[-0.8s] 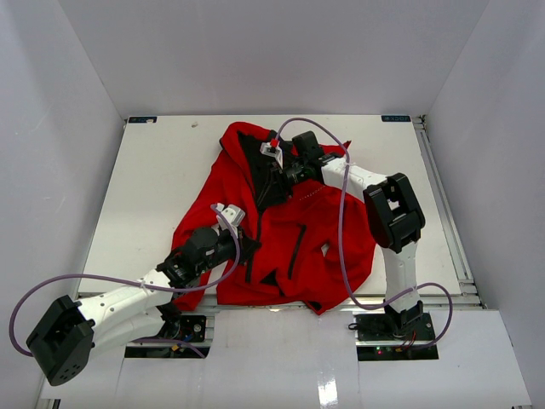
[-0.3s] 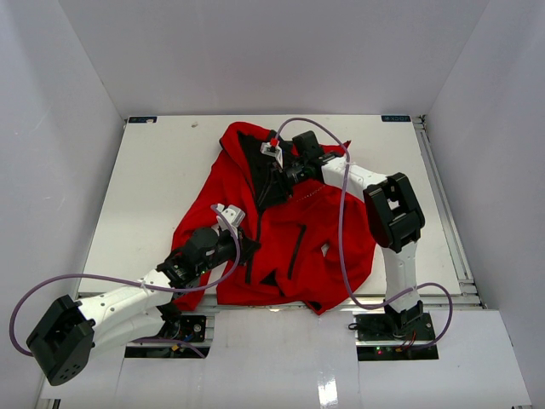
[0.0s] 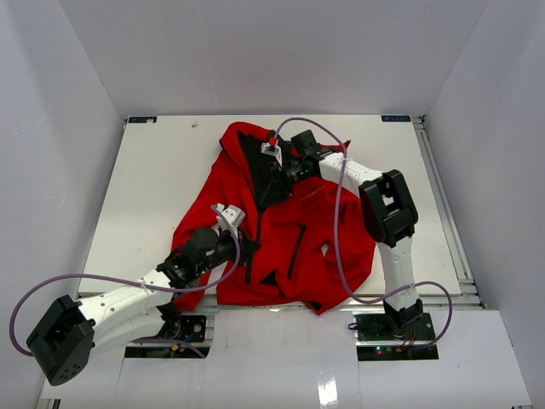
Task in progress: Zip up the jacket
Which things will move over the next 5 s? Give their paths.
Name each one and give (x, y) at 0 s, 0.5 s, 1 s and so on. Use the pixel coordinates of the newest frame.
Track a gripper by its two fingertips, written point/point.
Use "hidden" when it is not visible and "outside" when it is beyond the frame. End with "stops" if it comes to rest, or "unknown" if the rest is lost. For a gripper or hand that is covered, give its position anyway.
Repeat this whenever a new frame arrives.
robot's left gripper: (260, 244)/(260, 244) (260, 244)/(260, 244) (249, 243)/(262, 248) (250, 232)/(266, 235) (256, 235)/(258, 236) stops
robot's right gripper: (260, 206)/(259, 203) (262, 212)/(260, 209) (260, 217)/(260, 217) (264, 226)/(264, 226) (267, 232)/(266, 230) (265, 219)/(265, 213) (259, 206)/(260, 201) (259, 210)/(260, 206) (260, 212)/(260, 209) (260, 214)/(261, 211) (258, 217)/(258, 216)

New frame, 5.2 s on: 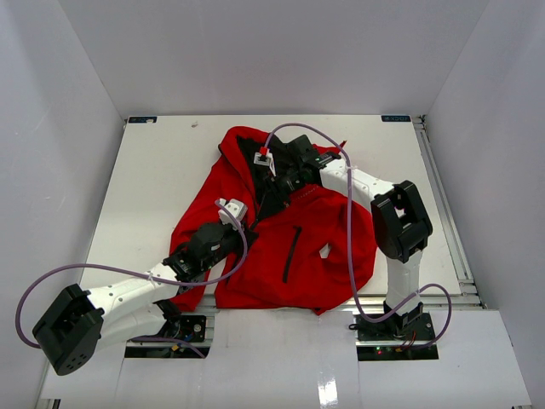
red jacket: (277, 227) (277, 227) (276, 227) (274, 227) (274, 225) (276, 223) (279, 218) (284, 207) (276, 198) stops
robot's left gripper: (256, 232)/(258, 233) (256, 232)/(258, 233) (255, 230)/(256, 231) (251, 231)/(253, 232) (253, 235)/(255, 235) (254, 236)/(256, 237) (251, 232)/(253, 233) (239, 193)/(241, 193) (229, 185)/(234, 185) (232, 183)/(259, 188) (253, 210)/(276, 226)
robot's right gripper: (258, 217)/(258, 216) (259, 215)/(259, 215) (255, 201)/(255, 200) (255, 177)/(255, 177) (267, 154)/(267, 154) (295, 127)/(295, 127) (312, 108)/(313, 108) (336, 91)/(336, 91) (343, 102)/(345, 102) (327, 117)/(349, 118) (310, 205)/(336, 201)

